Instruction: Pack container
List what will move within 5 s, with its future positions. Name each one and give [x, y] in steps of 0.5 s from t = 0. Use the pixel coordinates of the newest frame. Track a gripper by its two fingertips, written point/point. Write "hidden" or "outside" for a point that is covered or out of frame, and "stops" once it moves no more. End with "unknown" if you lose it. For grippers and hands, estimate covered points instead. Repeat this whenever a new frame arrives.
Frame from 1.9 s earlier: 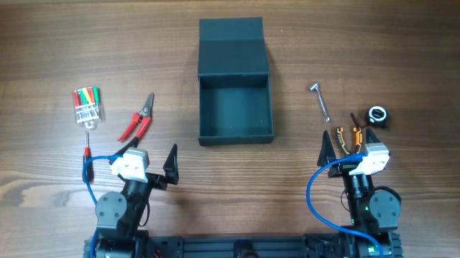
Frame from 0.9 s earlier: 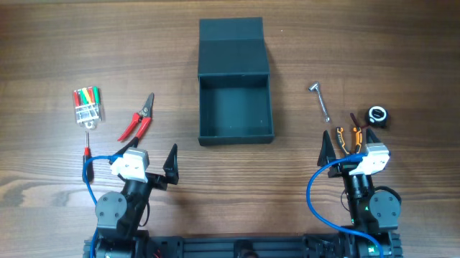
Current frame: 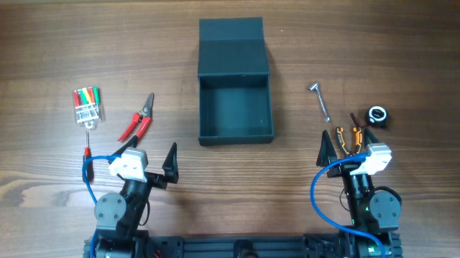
robot's left gripper: [137, 137]/[174, 144] [134, 133]/[170, 135] [135, 124]/[171, 122] [136, 132]/[172, 130] stops
robot's right gripper: [325, 132]/[362, 130] [315, 131]/[343, 129] [322, 108]/[359, 115] [327, 74]/[368, 75] [318, 68]/[351, 60] [311, 100]/[340, 93] [309, 109]/[336, 102] [312, 112]/[340, 106] [311, 109]/[337, 103] [319, 107]/[328, 105] [323, 106]/[324, 106]

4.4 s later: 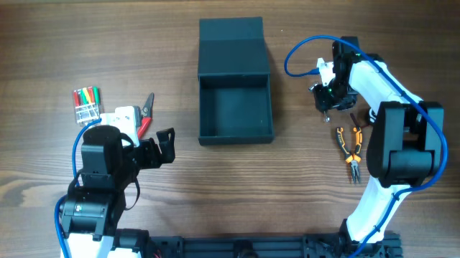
silver socket wrench: [320, 101] [321, 101] [323, 94] [325, 85] hidden [231, 105] [231, 112] [231, 116] stops
robot's right gripper: [318, 107]/[330, 105] [323, 106]/[324, 106] [324, 108]/[324, 108] [314, 64]/[314, 64] [241, 96]/[242, 96] [235, 109]/[235, 109] [235, 119]/[239, 103] [231, 101]/[246, 73] [385, 44]/[427, 63] [383, 98]/[411, 121] [368, 107]/[395, 128]

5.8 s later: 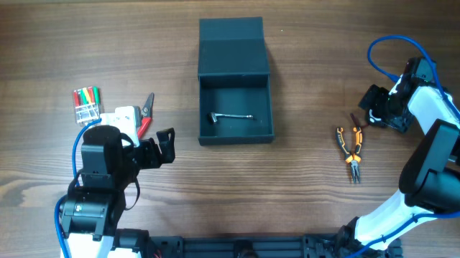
black tape measure: [377, 116] [377, 116] [377, 116] [377, 116] [378, 116] [380, 117] [372, 106] [357, 87] [268, 113] [246, 120] [247, 125]
robot's right gripper: [363, 105]/[389, 122] [362, 107]/[388, 123] [362, 106]/[389, 122] [364, 111]/[390, 125] [364, 111]/[389, 124] [369, 113]/[385, 121] [368, 113]/[384, 121] [343, 80]/[363, 82] [243, 107]/[257, 91] [234, 120]/[245, 104] [232, 124]/[243, 106]

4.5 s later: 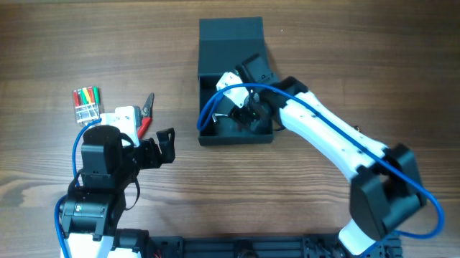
black tape measure: [246, 120] [246, 124] [246, 127] [241, 129] [231, 128] stops
robot's right gripper: [234, 118]/[245, 103] [232, 123]/[242, 107] [232, 129]/[250, 102] [312, 46]/[361, 43] [344, 85]/[388, 95] [317, 127]/[353, 126] [324, 141]/[356, 140] [322, 145]/[354, 144] [322, 141]/[354, 139] [319, 140]/[350, 136] [319, 145]/[348, 141]

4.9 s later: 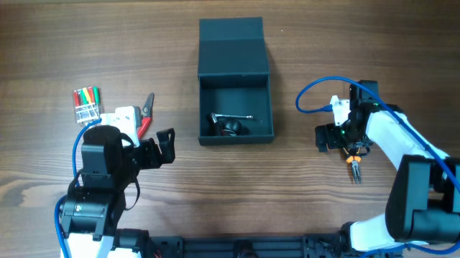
orange and black pliers: [351, 153] [350, 154] [350, 155] [349, 156] [353, 107] hidden [237, 109] [239, 108] [243, 108] stops
robot's left gripper: [136, 134]/[172, 131] [136, 134]/[172, 132] [136, 134]/[172, 132] [136, 134]/[172, 132] [136, 135]/[172, 132] [137, 136]/[172, 133] [137, 138]/[173, 135] [137, 138]/[173, 135] [137, 138]/[173, 135] [130, 137]/[167, 134] [123, 119]/[163, 118]
robot's right gripper: [318, 145]/[348, 141] [327, 144]/[342, 142] [333, 143]/[336, 143] [333, 142]/[336, 142] [335, 88]/[339, 88] [234, 93]/[236, 89] [222, 112]/[224, 109] [224, 104]/[225, 100] [221, 112]/[228, 93] [210, 101]/[229, 77] [349, 11]/[396, 20]

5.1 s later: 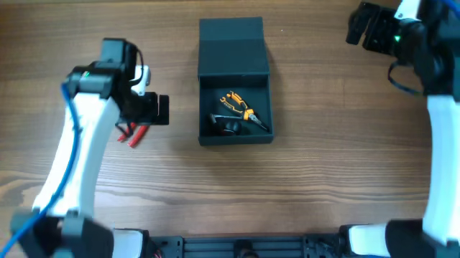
red-handled snips: [140, 120] [140, 120] [140, 120] [140, 120] [140, 120] [141, 122] [144, 123] [147, 127] [210, 95] [243, 79] [230, 86]
robot's left gripper: [127, 117]/[165, 117] [130, 106]/[165, 111] [134, 134]/[167, 137] [136, 133]/[168, 136] [137, 133]/[168, 137] [142, 132]/[163, 135] [150, 133]/[155, 133] [153, 137]/[154, 137] [183, 83]/[184, 83] [233, 87]/[234, 88] [224, 95]/[225, 96]
robot's right gripper: [350, 20]/[394, 32] [340, 31]/[380, 42] [340, 27]/[380, 38] [340, 27]/[380, 38] [339, 28]/[380, 38] [339, 29]/[380, 39] [339, 31]/[380, 40] stops

